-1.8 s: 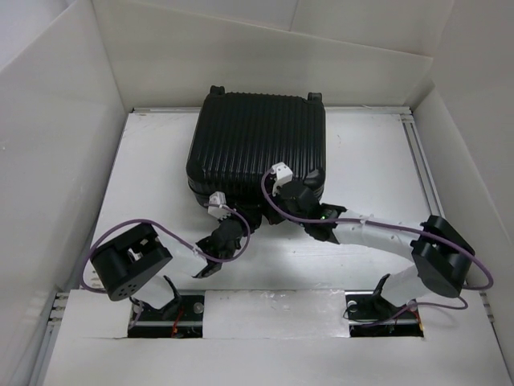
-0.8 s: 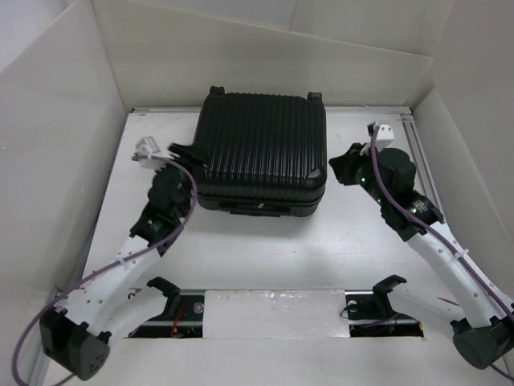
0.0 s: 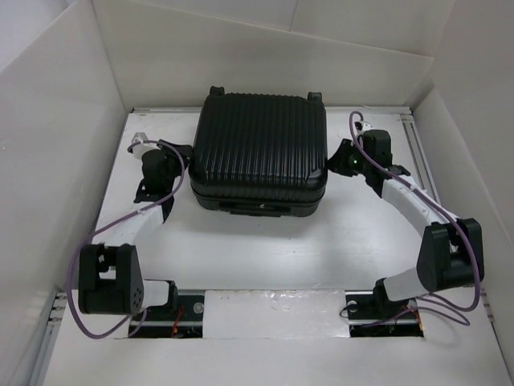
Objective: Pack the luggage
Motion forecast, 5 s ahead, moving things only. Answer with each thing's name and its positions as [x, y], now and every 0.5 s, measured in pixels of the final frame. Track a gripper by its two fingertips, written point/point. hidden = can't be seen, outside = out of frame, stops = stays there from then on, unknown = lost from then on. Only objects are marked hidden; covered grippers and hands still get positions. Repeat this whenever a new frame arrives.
black ribbed suitcase: [259, 152] [277, 154] [284, 154] [284, 154] [284, 154] [284, 154] [284, 154] [284, 154] [282, 153] stops
robot's left gripper: [186, 154]/[191, 147] [213, 168]/[219, 162] [214, 178]/[225, 174] [213, 210]/[225, 204] [214, 208]/[226, 203] [217, 207]/[227, 202] [221, 207]/[229, 203] [225, 205]/[231, 203] [229, 205]/[232, 204] [223, 201]/[225, 200] [236, 211]/[237, 210]
robot's right gripper: [324, 164]/[328, 165] [338, 128]/[347, 130] [322, 190]/[322, 190] [307, 200]/[313, 199] [316, 194]/[325, 192] [310, 205]/[318, 203] [308, 200]/[317, 198] [312, 199]/[312, 199] [287, 210]/[287, 210] [232, 219]/[232, 219] [227, 228]/[239, 222]

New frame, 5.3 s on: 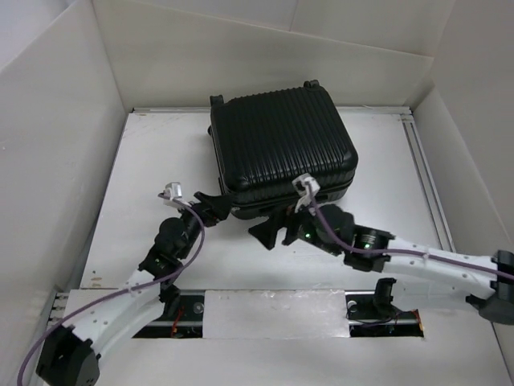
black ribbed suitcase: [282, 150] [282, 150] [282, 150] [281, 150] [268, 155] [271, 154] [272, 154] [270, 152] stops
robot's left gripper: [216, 199]/[232, 193] [190, 130]/[205, 113] [206, 98]/[224, 84] [217, 106]/[226, 97] [190, 149]/[196, 138] [191, 170]/[201, 163] [204, 198]/[216, 195] [217, 214]/[229, 212] [240, 229]/[252, 229] [233, 227]/[245, 225] [236, 224]/[247, 222]
robot's right gripper: [250, 226]/[270, 216] [326, 162]/[330, 162] [341, 163]/[365, 168] [337, 170]/[347, 172] [332, 149]/[337, 150] [301, 179]/[319, 169] [318, 199]/[329, 198] [290, 203]/[297, 200] [337, 192]/[349, 194] [335, 196]/[340, 197] [330, 198]/[332, 200]

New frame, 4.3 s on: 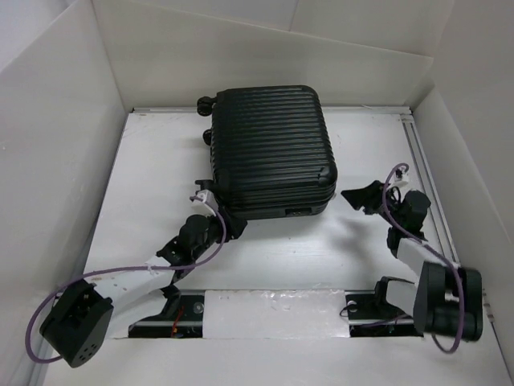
black ribbed suitcase: [270, 152] [269, 151] [267, 151] [266, 150] [261, 150] [260, 150] [259, 150] [256, 148] [253, 145] [255, 147] [258, 150]
robot's left gripper: [232, 223]/[245, 221] [234, 225]/[246, 223] [254, 231]/[265, 232] [259, 227]/[270, 228] [262, 221]/[272, 222] [264, 220]/[273, 221] [270, 212]/[278, 212] [282, 207]/[286, 207] [270, 207]/[274, 207] [213, 196]/[235, 188] [165, 177]/[177, 155]
robot's right gripper: [342, 191]/[351, 192] [329, 200]/[331, 204] [336, 184]/[345, 180] [328, 186]/[332, 184] [318, 195]/[320, 196] [317, 198]/[318, 198] [316, 198]/[317, 198] [303, 207]/[303, 207] [272, 208]/[272, 208] [279, 210]/[279, 210] [295, 211]/[295, 211]

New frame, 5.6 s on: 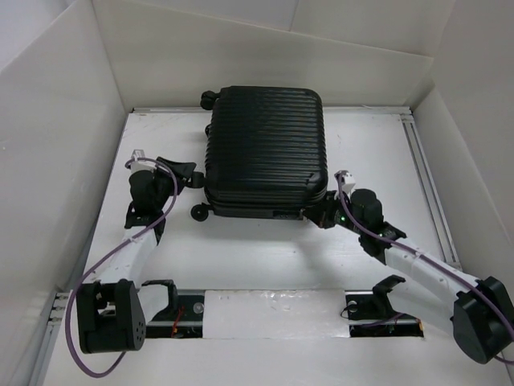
black ribbed suitcase: [264, 152] [299, 154] [308, 156] [313, 157] [309, 158] [305, 159] [304, 159] [304, 159] [304, 159] [306, 156] [307, 154]
robot's left gripper: [190, 172]/[195, 164] [243, 177]/[247, 174] [259, 176]/[264, 174] [281, 191]/[284, 190] [279, 188]/[281, 187] [281, 190]/[282, 189] [232, 209]/[239, 208] [242, 234]/[253, 234] [246, 213]/[259, 216] [251, 208]/[259, 209] [252, 204]/[254, 204]
robot's right gripper: [302, 212]/[302, 212] [301, 213]/[301, 213] [278, 220]/[278, 220] [278, 231]/[278, 231] [266, 220]/[266, 220] [239, 216]/[252, 217] [277, 222]/[283, 221] [264, 202]/[275, 199] [267, 189]/[275, 185] [260, 173]/[270, 168] [264, 167]/[267, 166]

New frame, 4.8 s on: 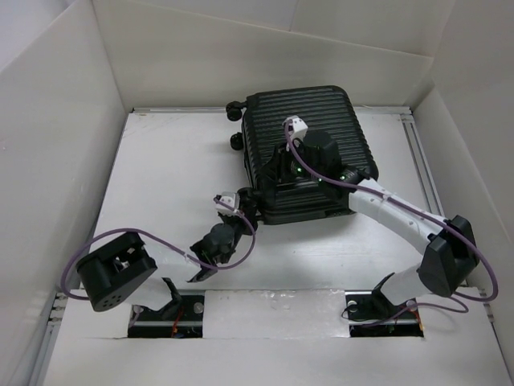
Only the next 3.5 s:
black ribbed suitcase: [307, 154] [306, 153] [306, 151] [305, 150] [305, 150] [292, 151] [274, 155] [268, 156]
robot's left gripper: [253, 206]/[255, 206] [243, 195]/[245, 194] [240, 182]/[242, 181] [210, 198]/[227, 187] [203, 165]/[225, 154] [227, 170]/[240, 164] [220, 194]/[241, 190] [160, 178]/[180, 174]
robot's right gripper: [262, 168]/[267, 166] [272, 165]/[274, 164] [277, 161]/[278, 161] [293, 173]/[302, 170] [377, 146]/[384, 149] [353, 152]/[364, 157] [312, 117]/[331, 120] [337, 153]/[360, 149]

